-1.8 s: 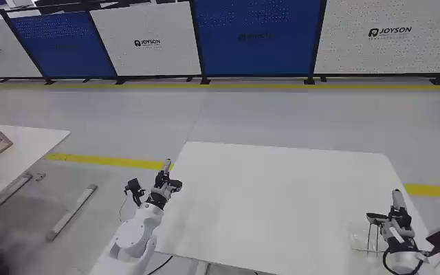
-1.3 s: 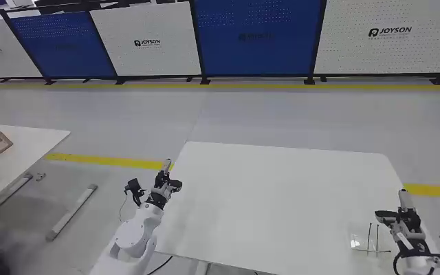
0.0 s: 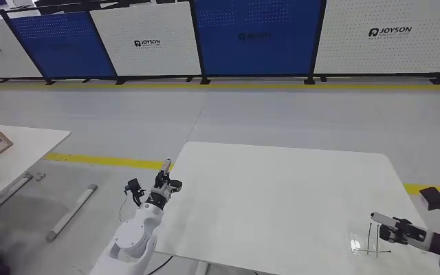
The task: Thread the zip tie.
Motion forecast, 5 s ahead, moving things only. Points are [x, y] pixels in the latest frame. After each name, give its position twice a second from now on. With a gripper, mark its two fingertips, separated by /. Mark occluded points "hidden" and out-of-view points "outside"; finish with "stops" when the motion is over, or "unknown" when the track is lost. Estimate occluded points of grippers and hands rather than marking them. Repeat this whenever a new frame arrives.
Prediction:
robot's right gripper: [372, 215]/[379, 229] [371, 216]/[378, 228] [374, 236]/[389, 236] [377, 239]/[391, 239] [383, 247]/[399, 252] [381, 247]/[399, 260] [382, 245]/[402, 262] [381, 245]/[398, 258] [382, 247]/[393, 256] [384, 248]/[391, 254] [384, 247]/[390, 252]

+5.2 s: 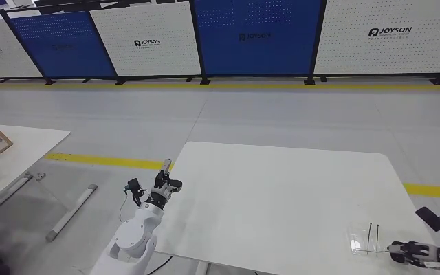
black zip tie: [372, 251] [378, 248] [392, 240] [387, 235] [370, 226] [346, 225] [323, 223] [306, 217] [301, 213] [292, 206] [286, 201]
robot's left gripper: [177, 181]/[168, 158] [177, 181]/[168, 158] [177, 181]/[168, 158] [177, 181]/[168, 158] [177, 181]/[168, 158] [177, 181]/[168, 158] [177, 181]/[168, 158] [177, 181]/[168, 158] [177, 181]/[168, 158] [192, 179]/[182, 152] [204, 184]/[202, 157]
robot's right gripper: [385, 247]/[390, 251] [392, 249]/[393, 249] [410, 243]/[410, 243] [406, 239]/[406, 239] [390, 231]/[390, 231] [373, 227]/[373, 227] [329, 220]/[329, 220] [321, 214]/[321, 214] [316, 213]/[316, 213] [306, 199]/[306, 199] [301, 201]/[301, 201]

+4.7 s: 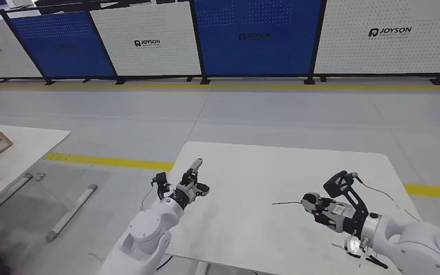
black zip tie: [287, 203] [285, 201] [283, 199] [283, 195] [282, 189] [272, 190] [263, 194] [261, 197] stops
robot's left gripper: [204, 185]/[200, 157] [210, 191]/[206, 161] [222, 210]/[218, 177] [222, 210]/[218, 177] [223, 210]/[218, 177] [235, 216]/[227, 179] [241, 215]/[233, 177] [257, 214]/[248, 174] [255, 214]/[249, 176] [258, 214]/[250, 175] [261, 204]/[257, 182]
robot's right gripper: [300, 201]/[300, 201] [303, 196]/[303, 196] [294, 198]/[294, 198] [292, 191]/[292, 190] [291, 191]/[291, 191] [280, 190]/[280, 189] [269, 196]/[270, 195] [269, 196]/[270, 195] [267, 200]/[267, 199] stops

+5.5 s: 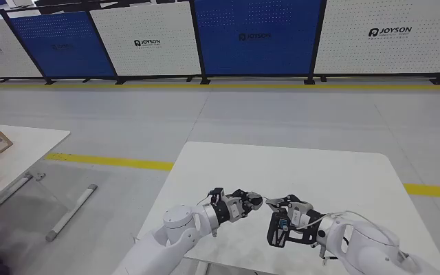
robot's left gripper: [261, 195]/[261, 194] [262, 197]/[262, 196] [251, 187]/[251, 186] [249, 190]/[249, 189] [248, 191]/[248, 191] [251, 192]/[251, 192] [257, 195]/[257, 195] [257, 192]/[257, 192] [259, 194]/[259, 194] stops
robot's right gripper: [267, 200]/[267, 199] [265, 206]/[268, 194] [276, 217]/[292, 181] [284, 218]/[310, 178] [282, 211]/[299, 190] [279, 215]/[292, 199] [271, 210]/[279, 205] [274, 208]/[275, 209] [275, 208]/[277, 210] [269, 208]/[270, 210] [270, 209]/[270, 209]

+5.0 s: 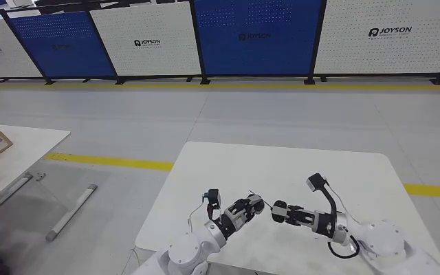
black zip tie: [261, 199] [262, 205] [264, 208] [264, 208] [266, 207] [268, 204] [266, 205] [263, 207] stops
robot's left gripper: [260, 195]/[260, 195] [260, 208]/[260, 188] [257, 212]/[257, 190] [262, 215]/[265, 199] [268, 211]/[268, 211] [268, 214]/[269, 205] [268, 212]/[269, 206] [265, 216]/[267, 208] [268, 210]/[269, 204] stops

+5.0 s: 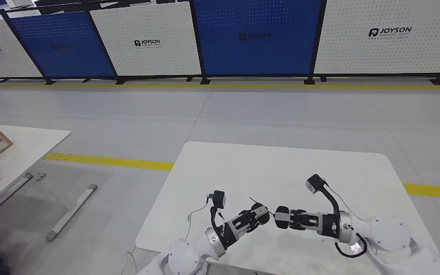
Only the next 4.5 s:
black zip tie: [263, 207] [256, 201] [257, 200] [256, 195] stops
robot's left gripper: [268, 207]/[268, 207] [259, 200]/[259, 200] [261, 202]/[261, 202] [258, 193]/[258, 193] stops
robot's right gripper: [273, 215]/[273, 215] [306, 206]/[302, 210] [314, 205]/[308, 209] [310, 226]/[314, 218] [309, 236]/[316, 219] [323, 237]/[327, 222] [319, 233]/[329, 218] [319, 213]/[344, 208] [335, 215]/[362, 216] [333, 231]/[350, 222]

